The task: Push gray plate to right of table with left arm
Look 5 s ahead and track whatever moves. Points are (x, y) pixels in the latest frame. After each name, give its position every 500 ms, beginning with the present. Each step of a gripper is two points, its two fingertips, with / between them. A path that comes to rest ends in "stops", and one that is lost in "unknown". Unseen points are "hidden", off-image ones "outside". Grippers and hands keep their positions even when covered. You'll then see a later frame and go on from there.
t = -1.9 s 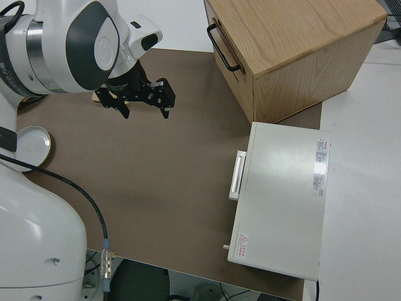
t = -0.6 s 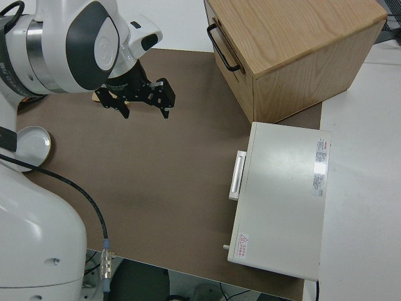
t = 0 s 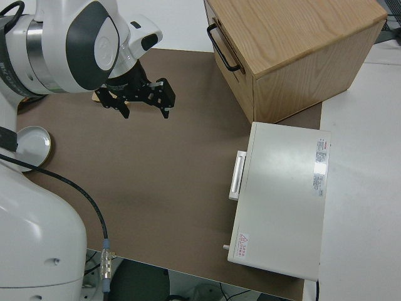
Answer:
gray plate: (29, 149) (29, 149) (29, 149) (29, 149) (28, 149) (36, 151) (43, 152) (53, 154) (63, 155) (77, 157) (93, 160)
left gripper: (17, 147)/(4, 157) (17, 148)/(4, 157) (17, 149)/(5, 157) (15, 149)/(8, 154) (13, 149)/(10, 151) (20, 150)/(17, 152) (27, 151)/(25, 153) (36, 153)/(34, 155) (46, 155)/(44, 157) (59, 158)/(57, 160) (74, 161)/(72, 162)

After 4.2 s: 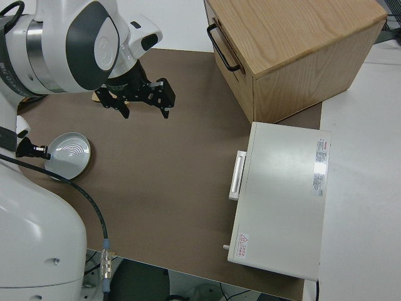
gray plate: (68, 156) (83, 158) (99, 160) (114, 163) (127, 165) (139, 166) (145, 168) (152, 169) stops
left gripper: (50, 156)/(48, 158) (65, 159)/(63, 161) (80, 162)/(78, 164) (95, 165)/(92, 166) (107, 168)/(104, 169) (118, 170)/(115, 171) (125, 172)/(122, 173) (131, 173)/(129, 175) (135, 174)/(129, 177) (137, 173)/(124, 178) (138, 171)/(119, 177)

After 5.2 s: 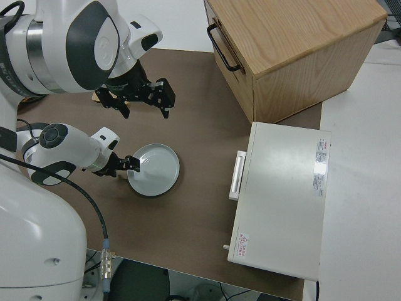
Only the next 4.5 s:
left gripper: (139, 170)/(117, 176) (121, 160)/(97, 164) (101, 149)/(76, 152) (71, 141)/(45, 142) (44, 134)/(18, 133) outside outside outside outside outside

